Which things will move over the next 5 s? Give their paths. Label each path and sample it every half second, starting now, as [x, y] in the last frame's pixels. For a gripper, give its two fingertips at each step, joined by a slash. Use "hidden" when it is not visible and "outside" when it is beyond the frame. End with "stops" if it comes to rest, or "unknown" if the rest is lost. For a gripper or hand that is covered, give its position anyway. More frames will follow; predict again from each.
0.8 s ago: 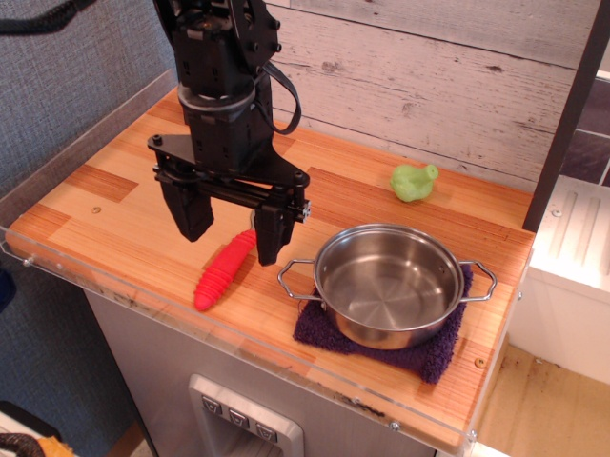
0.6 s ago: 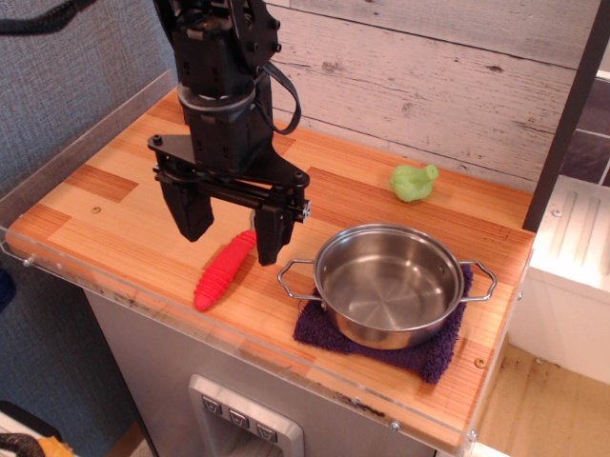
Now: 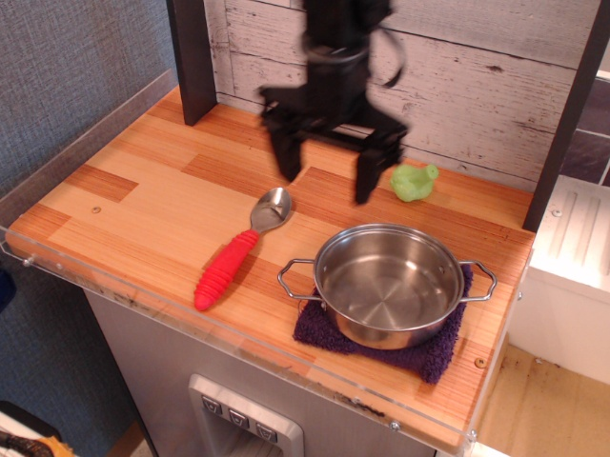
green toy broccoli: [413, 182] [411, 182] [400, 184] [376, 176] [278, 149] [215, 146] [176, 159] [144, 169] stops
black robot gripper: [290, 179]/[361, 202] [367, 153]/[433, 173] [365, 191]/[427, 209] [349, 191]/[402, 204] [252, 164]/[305, 176] [188, 165]/[243, 174] [146, 184]/[204, 189] [106, 193]/[168, 193] [93, 165]/[157, 167] [120, 164]/[179, 180] [142, 169]/[200, 194]

